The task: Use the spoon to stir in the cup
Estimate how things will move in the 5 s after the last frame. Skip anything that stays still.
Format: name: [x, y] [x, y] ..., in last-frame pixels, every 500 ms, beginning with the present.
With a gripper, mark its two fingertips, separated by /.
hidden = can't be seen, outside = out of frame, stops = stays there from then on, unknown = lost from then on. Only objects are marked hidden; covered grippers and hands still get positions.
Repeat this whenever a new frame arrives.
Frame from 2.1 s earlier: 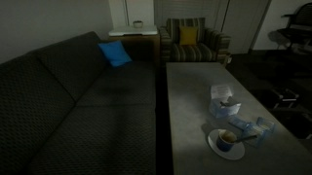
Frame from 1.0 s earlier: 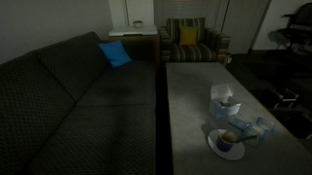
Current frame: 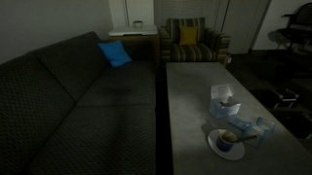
gripper: outside outside outside/[309, 73] outside/[308, 85] [285, 97]/[278, 106] [266, 101]/[258, 109] [264, 102]/[255, 110] [257, 111]/[246, 122] [255, 115]/[243, 125] [253, 121]/[241, 131] [246, 122]/[231, 130]

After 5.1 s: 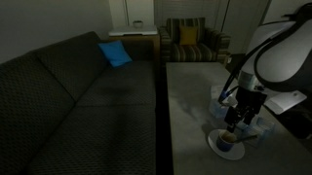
gripper: [245, 123]/[231, 131] [244, 127]/[229, 134] [244, 128]/[229, 135] [244, 130]/[229, 137] [243, 134]/[229, 142] [245, 131]/[229, 138] [252, 129]/[236, 136] [258, 133]/[243, 140] [258, 133]/[243, 139] [255, 137]/[246, 141] [252, 138]/[248, 140]

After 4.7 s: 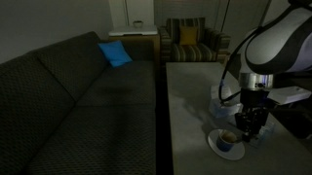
metal spoon: [242, 140] [242, 139] [242, 139] [241, 139] [240, 136] [239, 132] [242, 134] [242, 136] [240, 137] [240, 138] [237, 136]
gripper: [254, 137]/[246, 140] [251, 138]/[248, 139] [251, 138]/[249, 139] [250, 138]/[247, 139] [248, 135]/[245, 136] [247, 130]/[244, 131] [250, 133]/[248, 134] [250, 137]/[248, 139] [248, 134]/[246, 136] [249, 138]/[247, 140] [246, 137]/[244, 139]

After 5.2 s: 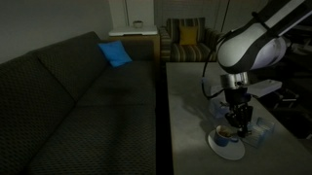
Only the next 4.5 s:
metal spoon: [235, 134] [235, 131] [240, 134] [237, 134] [236, 133] [239, 132] [242, 133] [244, 134] [245, 137] [244, 139]
blue cup: [223, 136] [223, 133] [225, 134] [224, 134] [223, 135] [224, 136] [225, 136] [227, 138] stops
gripper: [244, 135]/[242, 136] [245, 131]/[243, 133] [249, 136]/[246, 137] [245, 136]/[243, 137] [244, 133]/[242, 135] [247, 131]/[245, 133] [251, 131]/[249, 133] [254, 134]/[252, 136] [255, 137]/[253, 138] [255, 134]/[250, 140]

